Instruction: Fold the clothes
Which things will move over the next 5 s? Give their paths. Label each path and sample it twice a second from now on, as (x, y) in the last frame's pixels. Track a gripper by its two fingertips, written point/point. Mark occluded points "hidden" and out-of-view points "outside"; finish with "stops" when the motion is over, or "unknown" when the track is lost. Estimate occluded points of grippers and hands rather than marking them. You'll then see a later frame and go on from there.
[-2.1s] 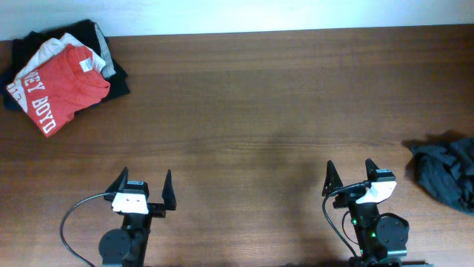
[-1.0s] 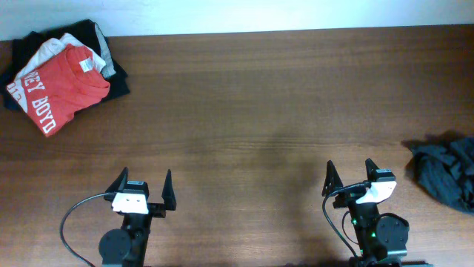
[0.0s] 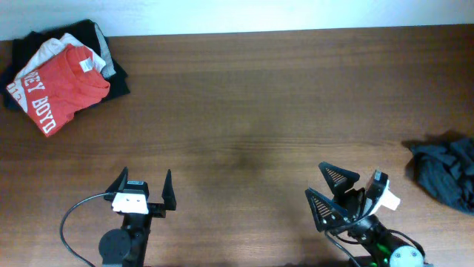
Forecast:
dark green T-shirt: (449, 171) (449, 171) (449, 171) (449, 171) (449, 171) (449, 171) (446, 168) (301, 118) (253, 124) (257, 123) (258, 121)
robot's right gripper: (310, 189)/(322, 164) (356, 97)/(395, 108) (459, 117)/outside (463, 158)/outside (468, 173)/outside (468, 169)/outside (465, 164)/(465, 164) (242, 70)/(243, 70) (263, 91)/(301, 87) (306, 127)/(333, 134) (318, 130)/(318, 130)

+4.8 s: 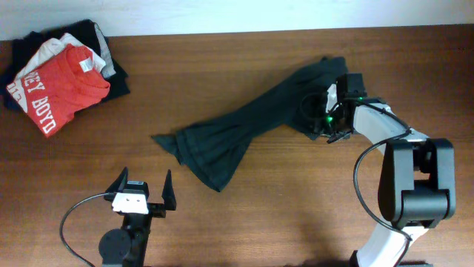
dark green T-shirt: (258, 121) (257, 122) (252, 137) (278, 145) (290, 162) (290, 162) (288, 162) (287, 162) (284, 160) (280, 156) (276, 152)
robot's left gripper: (127, 168)/(168, 171) (127, 168)/(168, 171) (127, 168)/(168, 171) (127, 168)/(168, 171) (136, 166)/(176, 173) (172, 154)/(205, 181) (213, 91)/(238, 110) (220, 122)/(248, 135) (223, 123)/(236, 127) (230, 125)/(230, 125) (176, 99)/(176, 99)
robot's right gripper: (314, 130)/(318, 130) (338, 90)/(338, 90) (331, 103)/(332, 103) (367, 166)/(367, 166) (355, 197)/(355, 197) (352, 198)/(353, 198) (352, 198)/(353, 198) (347, 192)/(347, 192) (346, 191)/(346, 191) (347, 191)/(348, 191) (349, 183)/(349, 183)

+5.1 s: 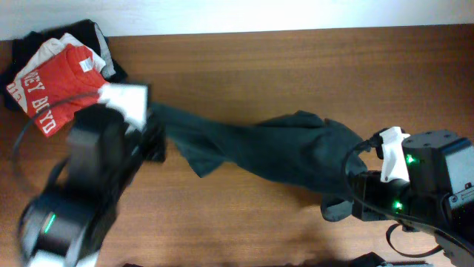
dark green T-shirt: (276, 151) (226, 177) (241, 65) (286, 96) (264, 115) (238, 144) (231, 152) stops
robot's left gripper: (148, 117)/(148, 117) (107, 119)/(107, 119) outside (120, 80)/(120, 80) (94, 114)/(94, 114) (82, 184)/(131, 174) (110, 182)/(151, 173) (118, 183)/(157, 174) stops
robot's right gripper: (346, 184)/(347, 184) (334, 132)/(334, 132) outside (383, 69)/(383, 69) (393, 147)/(395, 148) (354, 194)/(381, 202) (329, 219)/(347, 224) (292, 224)/(317, 223) (265, 232)/(292, 228) (264, 241)/(285, 235) (290, 239)/(291, 239)

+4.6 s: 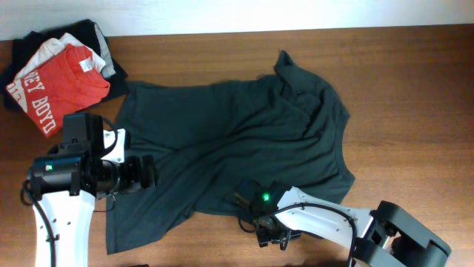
dark green T-shirt: (231, 152) (229, 153) (227, 155) (226, 156) (228, 157) (229, 155) (239, 153) (248, 152) (247, 151) (247, 150) (243, 146)
robot's left gripper: (118, 183)/(157, 174) (118, 183)/(157, 174) (123, 186)/(160, 178) (133, 191)/(168, 181) (174, 200)/(203, 197) (200, 213)/(229, 220) (201, 219)/(231, 229) (192, 237)/(228, 236) (188, 244)/(223, 233) (195, 245)/(195, 245) (127, 200)/(127, 200)
robot's right gripper: (268, 241)/(284, 237) (296, 233)/(297, 233) (325, 230)/(325, 230) (329, 218)/(331, 218) (318, 208)/(321, 208) (345, 199)/(347, 199) (353, 187)/(354, 187) (379, 175)/(380, 176) (378, 176)/(380, 177) (376, 184)/(378, 185) (315, 200)/(317, 200)

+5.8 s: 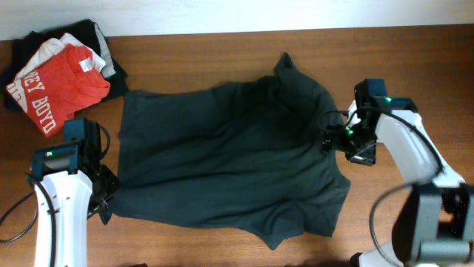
dark green T-shirt: (237, 156) (238, 154) (251, 129) (250, 124) (248, 125) (250, 125) (247, 142) (252, 149) (258, 135) (254, 137) (252, 137)
robot's left gripper: (100, 205)/(100, 205) (105, 204)/(105, 204) (126, 171)/(126, 171) (141, 174)/(141, 174) (140, 178)/(140, 178) (139, 187)/(139, 187) (127, 206)/(127, 206) (150, 222)/(150, 222) (158, 190)/(159, 189) (158, 168)/(160, 167) (143, 177)/(173, 167)
robot's right gripper: (322, 151)/(350, 160) (324, 151)/(330, 152) (375, 94)/(382, 97) (315, 137)/(347, 144) (308, 158)/(319, 161) (324, 165)/(324, 165) (363, 178)/(364, 178) (399, 170)/(399, 170) (390, 142)/(390, 142) (353, 120)/(358, 122) (340, 139)/(357, 144)

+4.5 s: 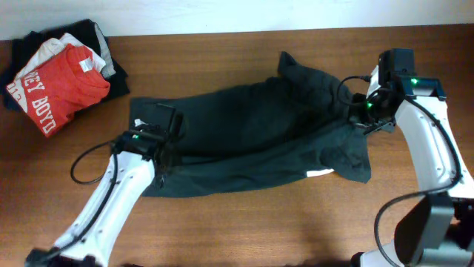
dark green T-shirt: (254, 137) (252, 137) (249, 137) (251, 141) (254, 147) (246, 158) (238, 171) (235, 177) stops
robot's left gripper: (158, 168)/(160, 167) (143, 177)/(173, 167) (173, 187)/(173, 187) (132, 213)/(132, 213) (157, 169)/(157, 169) (158, 183)/(158, 183) (134, 231)/(134, 231) (91, 159)/(114, 137) (102, 146)/(112, 139) (105, 147)/(127, 135) (111, 146)/(132, 135)
robot's right gripper: (353, 120)/(358, 122) (340, 139)/(357, 144) (324, 159)/(324, 159) (335, 178)/(335, 178) (331, 159)/(331, 160) (326, 167)/(327, 167) (348, 191)/(348, 191) (314, 154)/(346, 158) (287, 154)/(324, 153) (307, 123)/(345, 122) (303, 135)/(340, 133)

